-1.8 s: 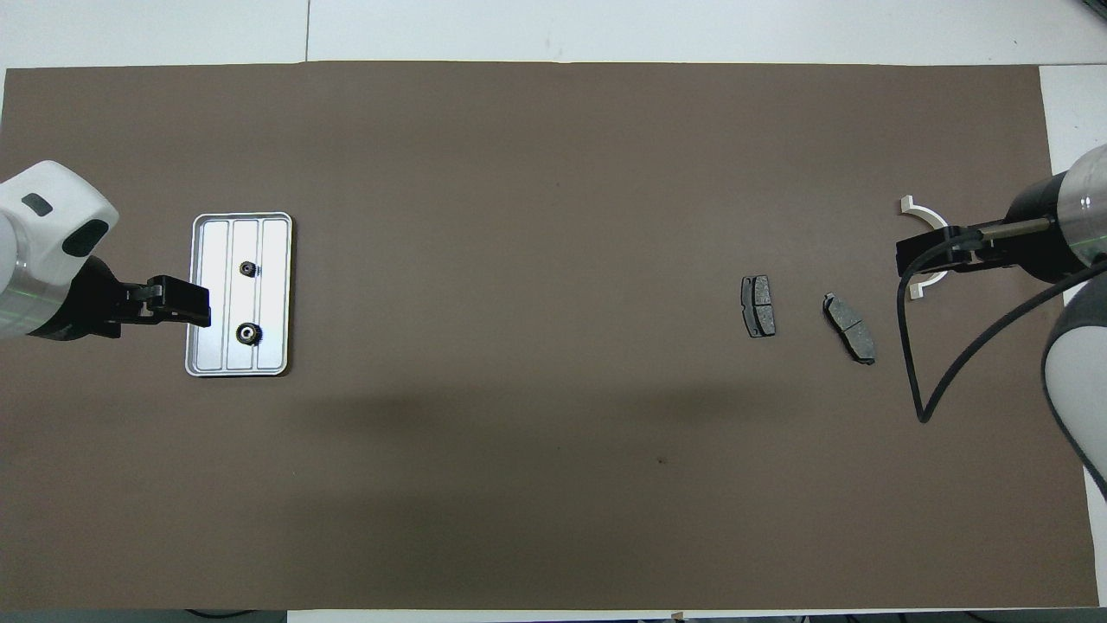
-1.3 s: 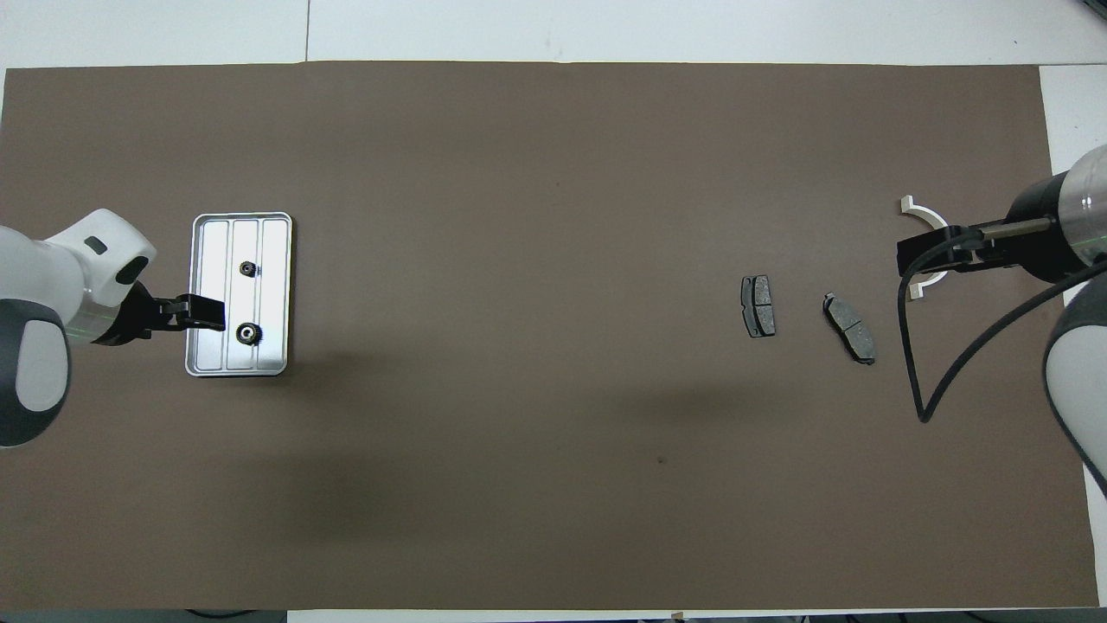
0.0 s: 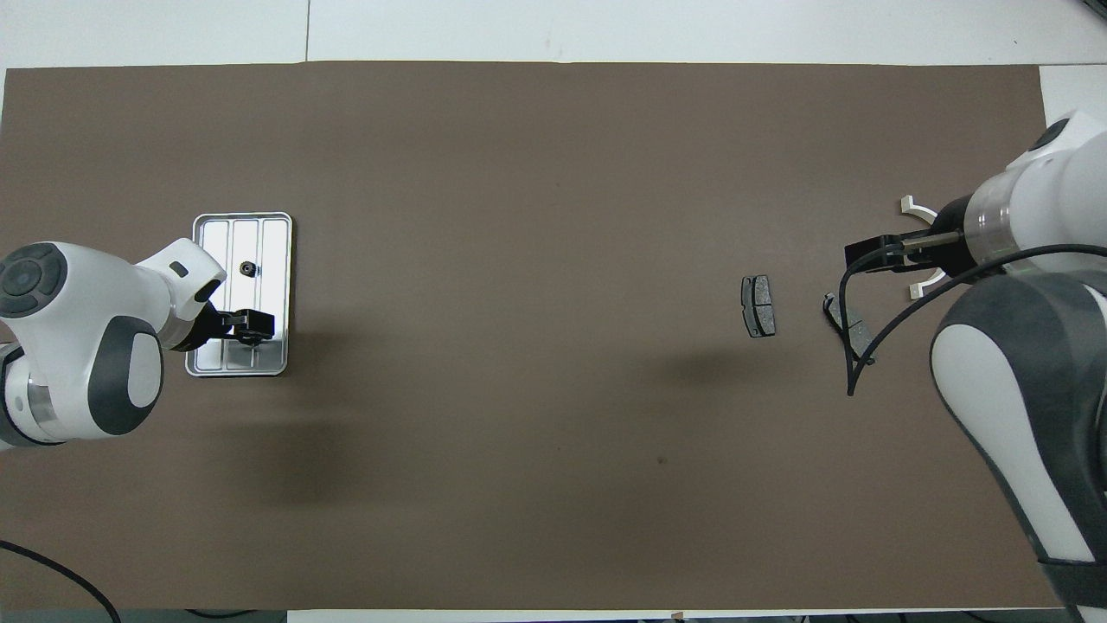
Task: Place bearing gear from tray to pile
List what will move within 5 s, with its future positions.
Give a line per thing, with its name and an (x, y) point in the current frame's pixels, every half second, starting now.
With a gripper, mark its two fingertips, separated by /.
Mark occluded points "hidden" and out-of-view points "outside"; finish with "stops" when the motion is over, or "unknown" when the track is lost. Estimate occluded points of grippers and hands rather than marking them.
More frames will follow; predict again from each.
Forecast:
larger black bearing gear: (247, 332) (247, 332) (247, 332) (247, 332) (241, 322) (363, 297) hidden hidden hidden (512, 351) (512, 351)
robot's left gripper: (263, 328)/(202, 333) (263, 328)/(202, 332) (267, 332)/(206, 337) (263, 334)/(220, 337) (246, 327)/(223, 329) (331, 275)/(304, 282) (491, 333)/(467, 343) (515, 343)/(494, 353) (526, 344)/(499, 356) (495, 306)/(435, 328) (261, 265)/(190, 275)
robot's right gripper: (940, 255)/(857, 262) (898, 248)/(824, 255) (869, 240)/(799, 246) (865, 240)/(795, 246) (866, 240)/(796, 247) (865, 240)/(796, 247) (866, 240)/(796, 246) (869, 240)/(799, 246) (874, 240)/(804, 245) stops

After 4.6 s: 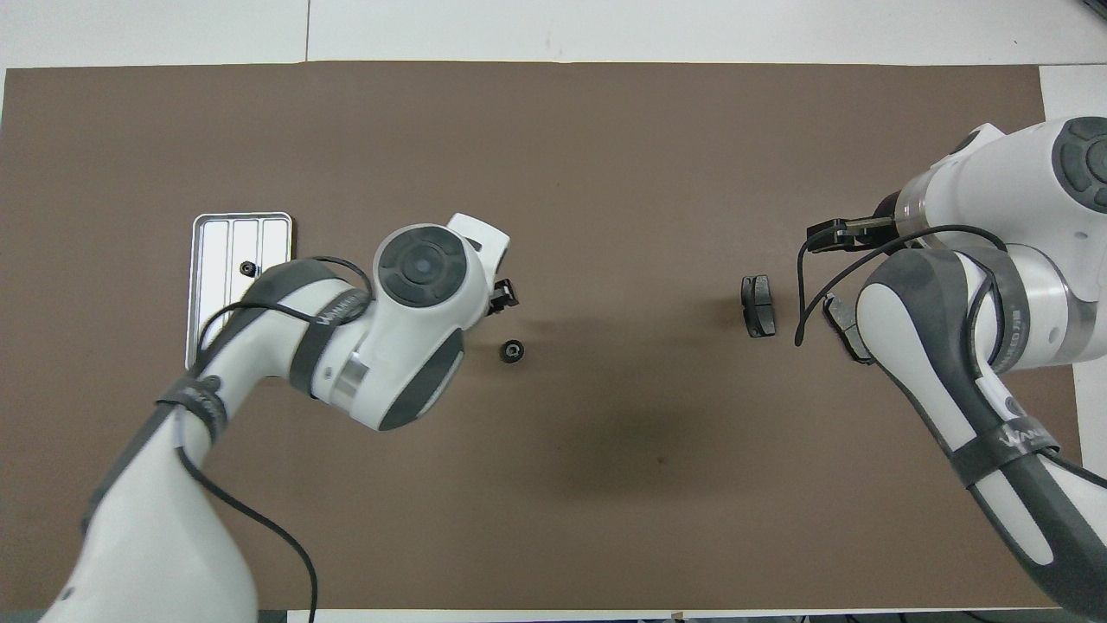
smaller black bearing gear: (247, 268) (247, 268) (247, 268) (247, 268) (247, 268) (247, 268) (247, 268) (243, 266) (229, 259) (215, 246) (213, 243)
robot's left gripper: (456, 290)/(392, 310) (228, 265)/(155, 274) (221, 259)/(155, 268) (246, 261)/(190, 270) (254, 264)/(200, 272) (261, 267)/(208, 274) (257, 270)/(225, 275) (248, 271)/(234, 274) (219, 261)/(203, 263) (206, 246)/(189, 250) (214, 253)/(198, 257)
robot's right gripper: (885, 240)/(815, 243) (873, 241)/(803, 245) (849, 246)/(779, 246) (804, 260)/(735, 250) (695, 305)/(633, 277) (621, 354)/(563, 320) (567, 366)/(514, 327) (511, 357)/(464, 318) (524, 357)/(479, 318) (531, 362)/(485, 324) (532, 361)/(491, 328)

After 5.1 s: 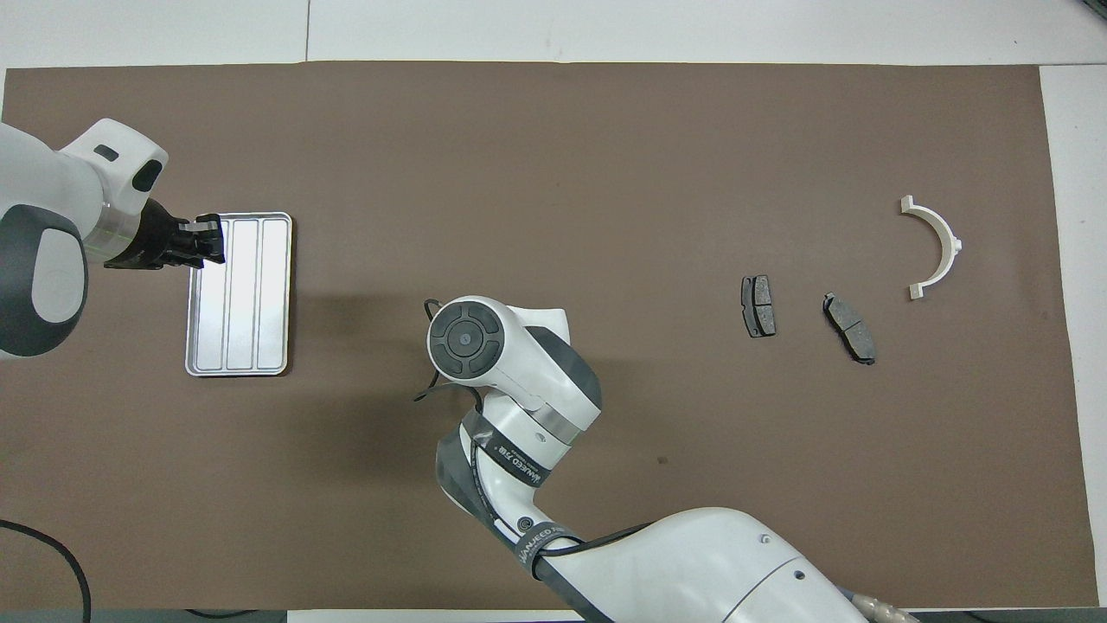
smaller black bearing gear: (215, 244) (229, 244) (251, 242) (374, 253) hidden hidden hidden (507, 324) stops
robot's left gripper: (215, 254)/(198, 259) (226, 255)/(209, 260) (252, 252)/(236, 258) (416, 285)/(401, 292) (501, 323)/(487, 329) (510, 321)/(497, 327) (522, 311)/(479, 328) (342, 215)/(271, 238) (148, 222)/(54, 239) (105, 297)/(6, 313) (120, 308)/(24, 321)
robot's right gripper: (526, 355)/(496, 331) (520, 350)/(503, 336) (560, 323)/(540, 312) (752, 248)/(724, 246) (860, 204)/(834, 208) (851, 203)/(829, 207) (841, 202)/(820, 206) (849, 199)/(812, 205) (871, 192)/(808, 207) (861, 210)/(791, 226) (741, 277)/(663, 268)

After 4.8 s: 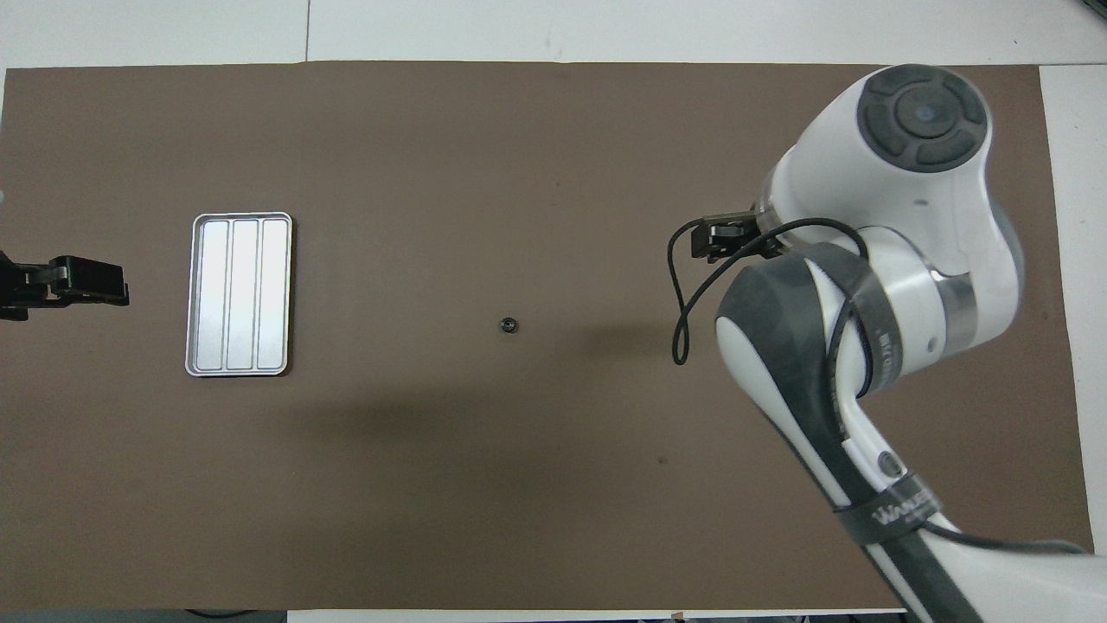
robot's left gripper: (115, 293)/(18, 308) (122, 314)/(26, 325) (130, 317)/(36, 327) (146, 317)/(55, 326) stops
robot's right gripper: (791, 251)/(713, 253) (700, 301)/(625, 283) (583, 366)/(519, 331) (536, 392)/(480, 355) (521, 380)/(471, 342) (542, 341)/(496, 304) (539, 344)/(491, 308) (535, 352)/(490, 319) (526, 340)/(501, 322) (518, 334)/(506, 326) (523, 332)/(511, 324)

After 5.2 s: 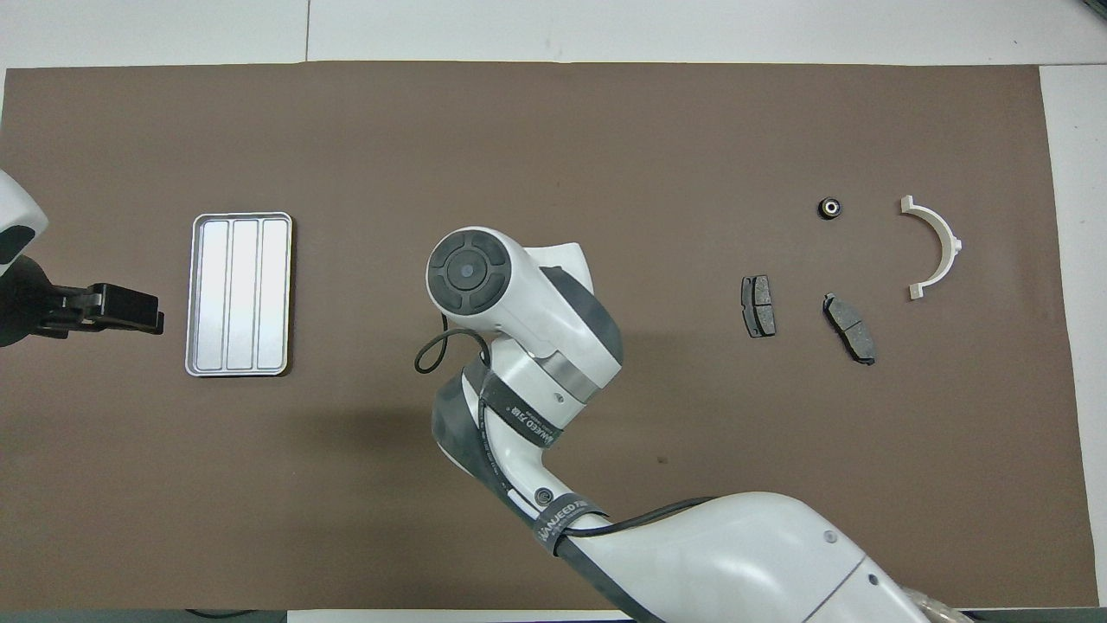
robot's right gripper: (539, 312)/(526, 304) (680, 236)/(662, 234) (772, 202)/(755, 203) (770, 204)/(755, 205) (764, 203)/(750, 204) (771, 203)/(743, 204) (792, 198)/(733, 202) (816, 198)/(754, 201) (868, 201)/(795, 203) (951, 237)/(864, 248) (1008, 280)/(907, 285)

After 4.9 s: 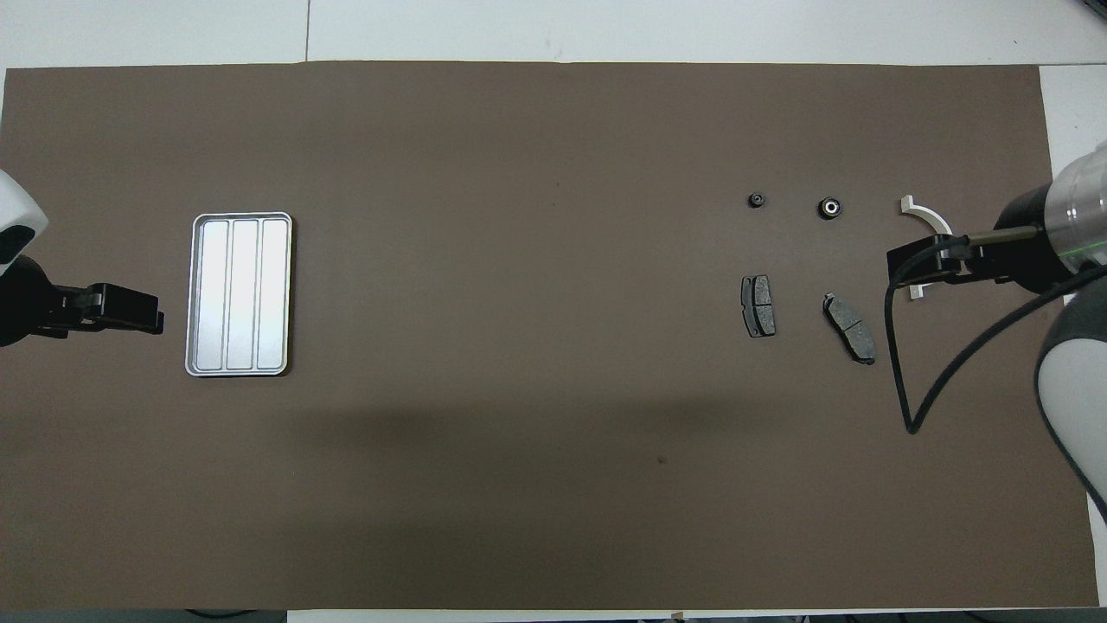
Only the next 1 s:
robot's right gripper: (996, 271)/(898, 276) (1020, 283)/(920, 286) (1036, 311)/(933, 314)

